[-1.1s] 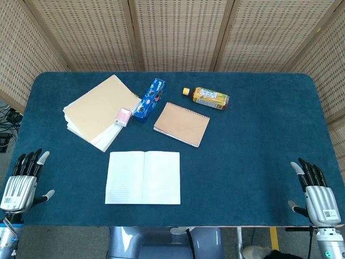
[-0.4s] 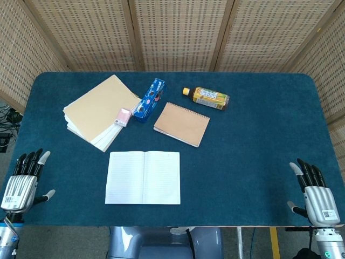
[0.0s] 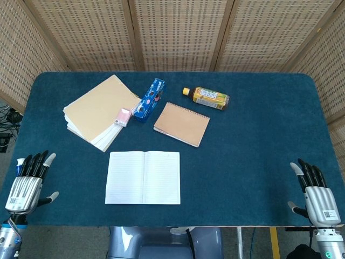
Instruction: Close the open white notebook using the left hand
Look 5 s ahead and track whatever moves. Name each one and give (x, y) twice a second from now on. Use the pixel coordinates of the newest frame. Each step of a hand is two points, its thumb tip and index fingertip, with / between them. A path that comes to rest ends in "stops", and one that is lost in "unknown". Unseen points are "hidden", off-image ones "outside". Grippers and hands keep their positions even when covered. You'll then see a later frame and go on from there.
white notebook: (143, 178) (143, 178) (143, 178) (143, 178) (143, 178) (143, 177) (144, 177) (145, 175) (148, 171) (155, 170) (161, 173)
left robot hand: (58, 193)/(54, 154) (82, 199)/(87, 165) (104, 203)/(114, 173) (116, 203)/(128, 175) (118, 205)/(131, 177) (120, 205)/(133, 178) (120, 203)/(133, 176) (121, 201)/(134, 175) (123, 197)/(138, 172) (130, 194)/(148, 169) (138, 193)/(157, 166)
right robot hand: (288, 202)/(291, 163) (289, 202)/(292, 163) (290, 202)/(294, 163) (290, 202)/(294, 162) (290, 202)/(294, 162) (290, 201)/(294, 162) (289, 201)/(294, 162) (289, 201)/(293, 162) (289, 202)/(293, 162) (291, 200)/(297, 161) (292, 200)/(299, 160)

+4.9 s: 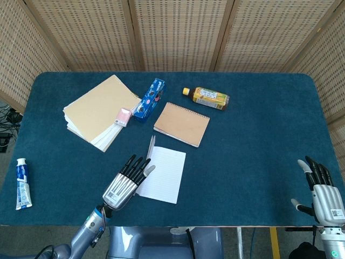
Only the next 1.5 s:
left robot hand: (136, 193)/(155, 166) (145, 192)/(163, 166) (123, 190)/(137, 161) (93, 189)/(101, 155)

